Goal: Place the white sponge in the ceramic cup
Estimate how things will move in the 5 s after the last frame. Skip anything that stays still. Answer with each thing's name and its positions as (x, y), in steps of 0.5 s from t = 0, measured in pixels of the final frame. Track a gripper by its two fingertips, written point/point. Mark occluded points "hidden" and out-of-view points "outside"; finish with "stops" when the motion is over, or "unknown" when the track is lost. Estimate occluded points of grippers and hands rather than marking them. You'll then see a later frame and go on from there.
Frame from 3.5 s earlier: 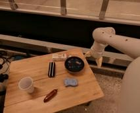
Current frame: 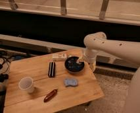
robot's right gripper: (80, 64)/(94, 71) (78, 66)/(93, 73) (74, 72)/(89, 77) (72, 73)/(85, 81) (71, 74)/(85, 80) (68, 75)/(82, 80) (65, 78)/(79, 82) (65, 78)/(79, 83) (66, 78)/(80, 82) (67, 77)/(81, 82) (67, 77)/(80, 83)

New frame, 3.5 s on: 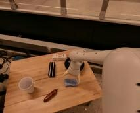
pale blue sponge: (71, 82) (71, 82) (71, 83) (71, 83) (71, 83) (71, 83) (71, 83) (69, 81) (67, 80) (64, 79) (62, 78)
robot's right gripper: (65, 78)/(79, 83) (66, 78)/(80, 82) (67, 77)/(81, 82) (67, 77)/(80, 83) (68, 77)/(81, 83) (67, 78)/(80, 84) (69, 79)/(78, 84) (72, 81)/(75, 82) (73, 81)/(74, 81) (73, 79)/(74, 79) (71, 77)/(72, 77)

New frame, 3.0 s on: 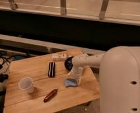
pale blue sponge: (71, 83) (69, 81) (67, 80) (64, 79) (62, 78) (60, 77) (58, 75) (55, 74) (53, 73) (51, 72) (49, 71)
robot's right gripper: (69, 79)/(78, 84) (72, 81)/(75, 82) (73, 81)/(74, 81) (73, 79)/(74, 79) (71, 77)/(72, 77) (71, 74)/(72, 74) (70, 71)/(71, 71) (68, 69)/(69, 69) (66, 68)/(67, 68) (62, 68)/(63, 68) (55, 68)/(56, 68)

